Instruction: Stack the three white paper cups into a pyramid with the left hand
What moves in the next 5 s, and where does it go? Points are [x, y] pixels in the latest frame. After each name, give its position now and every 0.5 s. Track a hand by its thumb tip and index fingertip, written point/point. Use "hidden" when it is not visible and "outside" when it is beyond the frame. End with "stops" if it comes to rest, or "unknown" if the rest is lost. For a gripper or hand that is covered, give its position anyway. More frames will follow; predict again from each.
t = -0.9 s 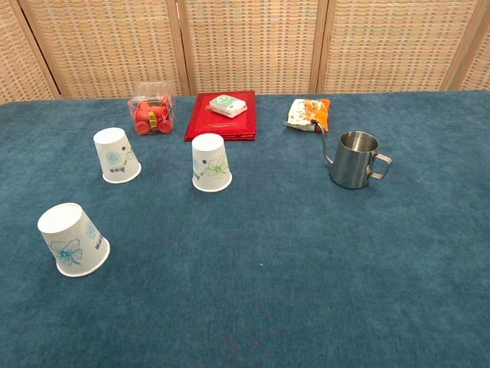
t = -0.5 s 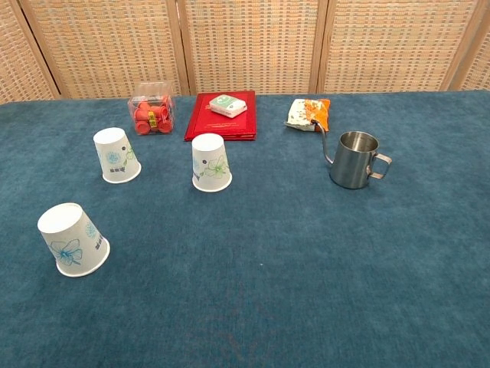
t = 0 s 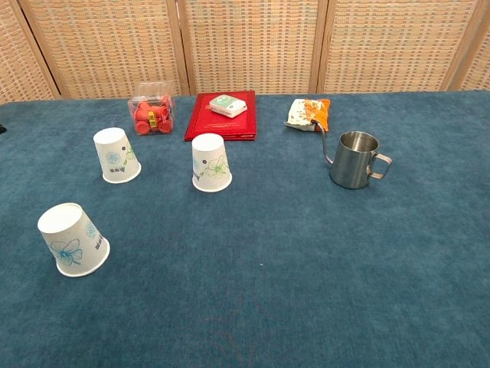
white paper cup with blue flower: [73, 240] [74, 239] [79, 236] [113, 164] [144, 126] [158, 137] [160, 153] [160, 161] stops
white paper cup with blue emblem and lettering: [116, 156] [116, 156] [116, 156] [116, 156] [116, 156] [116, 156] [116, 156] [116, 156] [116, 156] [116, 156] [119, 145]
five-fingered robot hand: [0, 211]/[5, 130] [33, 250]/[81, 183] [60, 249]/[87, 204] [97, 174]/[117, 132] [131, 134]/[144, 95] [148, 143]/[158, 109] [151, 159]/[161, 126] [145, 159]/[166, 101] [99, 160]/[124, 95] [105, 161]/[124, 117] [116, 151]/[123, 120]

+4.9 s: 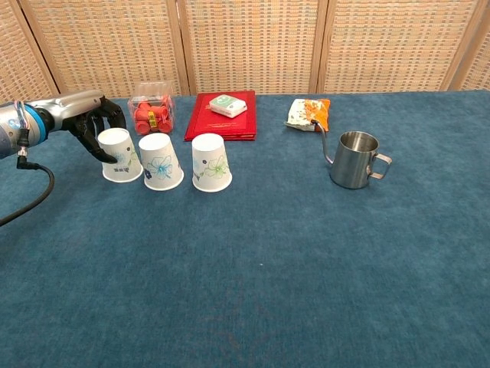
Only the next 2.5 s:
white paper cup with blue emblem and lettering: [119, 156] [119, 103] [149, 90] [172, 107] [175, 119] [183, 119]
five-fingered robot hand: [116, 161]/[124, 131] [115, 109]/[119, 75] [145, 97]/[150, 60] [167, 113]/[174, 77] [172, 125]/[180, 90] [180, 124]/[198, 54]

